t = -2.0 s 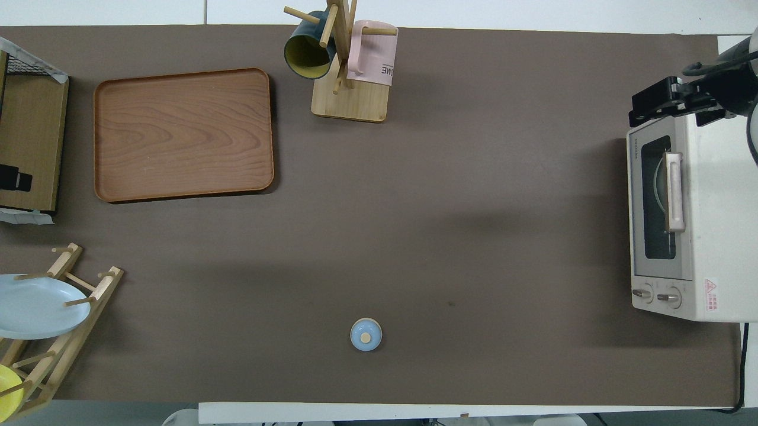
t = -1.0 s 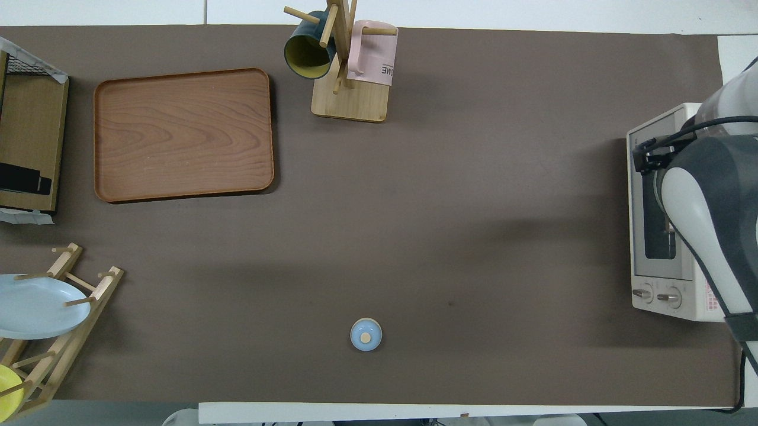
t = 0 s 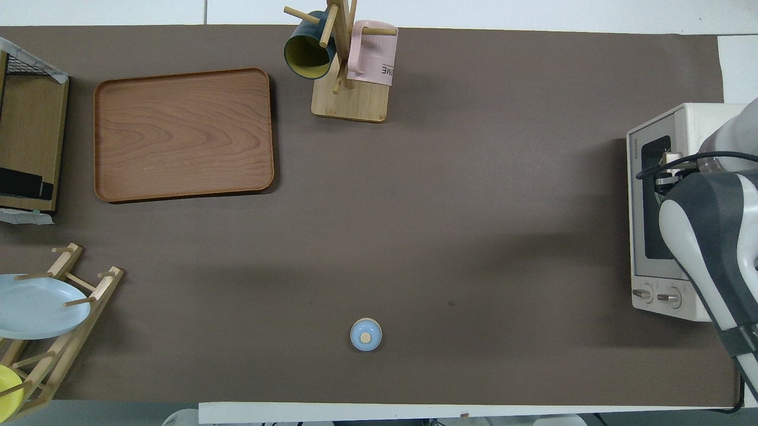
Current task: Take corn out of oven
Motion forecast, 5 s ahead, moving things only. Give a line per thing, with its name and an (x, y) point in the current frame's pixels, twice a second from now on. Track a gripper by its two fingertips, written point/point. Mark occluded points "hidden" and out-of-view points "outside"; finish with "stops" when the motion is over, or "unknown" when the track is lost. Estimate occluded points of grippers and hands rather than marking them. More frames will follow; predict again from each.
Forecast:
toaster oven door: (659, 199) (657, 198) (637, 197) (612, 199) (596, 203) stops
robot's right gripper: (681, 198)/(680, 198) (681, 196)/(680, 196) (635, 195)/(635, 195) (583, 192)/(583, 192) (553, 177)/(553, 177) (614, 163)/(589, 163) (623, 181)/(591, 183) (627, 193)/(599, 197) (612, 194)/(594, 197) (608, 193)/(607, 193) (574, 186)/(573, 186)

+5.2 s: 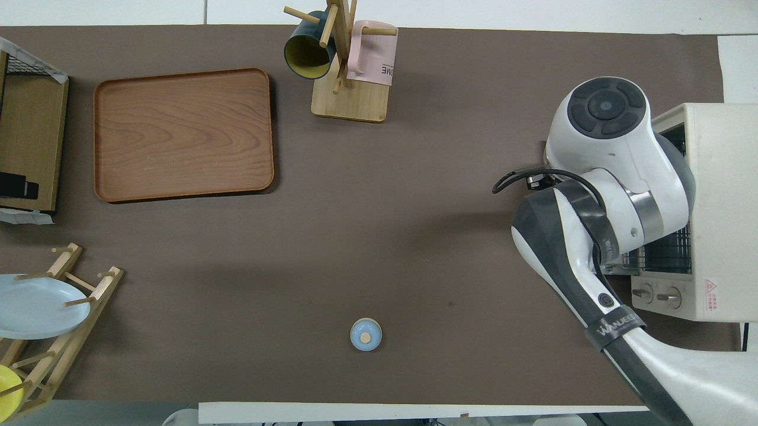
light green plate: hidden (519, 204) (402, 234) (352, 237) stops
yellow corn cob: hidden (524, 205) (405, 234) (354, 237) (348, 234) (349, 233) (349, 233) (349, 233) (349, 233) (349, 233) (329, 215)
robot's left gripper: (26, 191)/outside outside outside outside outside outside outside (192, 176)/(134, 174) (344, 203)/(298, 203) (365, 212)/(323, 213) (357, 207)/(332, 209)
robot's right gripper: (561, 187)/(560, 187) (468, 213)/(467, 213) (341, 245)/(340, 244) (304, 230)/(303, 230) (315, 225)/(303, 224) (420, 165)/(367, 165) (561, 124)/(505, 131) (574, 134)/(524, 142) (574, 140)/(524, 147) (643, 119)/(587, 131) (666, 116)/(609, 129)

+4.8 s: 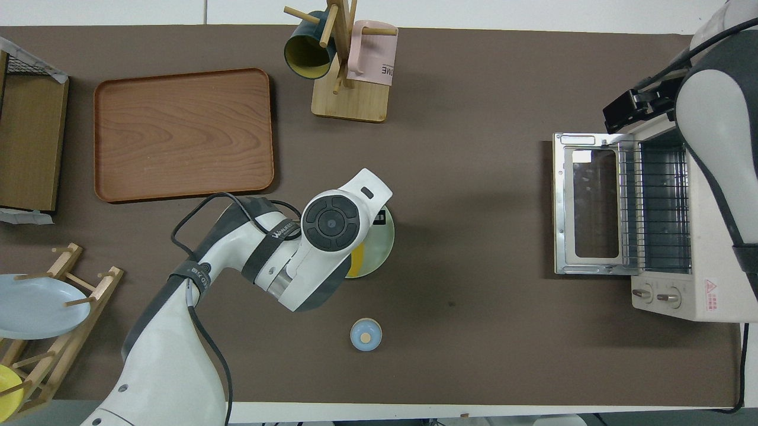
toaster oven door: (595, 204) (595, 204) (595, 204) (595, 204) (595, 204) (595, 204) (595, 204) (597, 203) (610, 199) (616, 198) (618, 198)
yellow corn cob: (349, 233) (292, 183) (178, 131) (183, 128) stops
robot's left gripper: (364, 215)/(331, 217) (301, 160)/(274, 162) (189, 114)/(162, 113) (192, 107)/(150, 102) (155, 102)/(105, 100) (134, 104)/(82, 103) stops
robot's right gripper: (668, 116)/(611, 128) (660, 116)/(604, 129) (644, 117)/(588, 131) (620, 116)/(565, 129) (525, 160)/(502, 161) (521, 203)/(521, 204) (545, 207)/(545, 207) (552, 209)/(552, 209) (573, 203)/(572, 203) (585, 197)/(584, 198) (585, 197)/(585, 197)

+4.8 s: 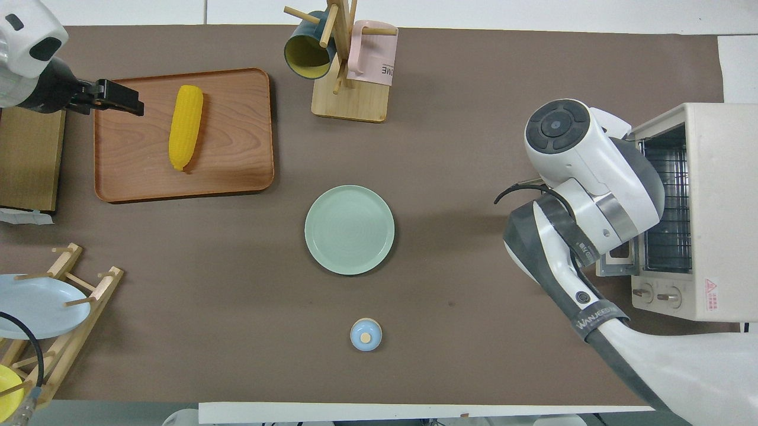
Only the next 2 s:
toaster oven door: (616, 198) (621, 198) (640, 197) (654, 198) (659, 199)
robot's right gripper: (585, 197)/(584, 197) (592, 196)/(592, 196) (616, 193)/(616, 193) (691, 181)/(691, 181) (691, 140)/(667, 144)

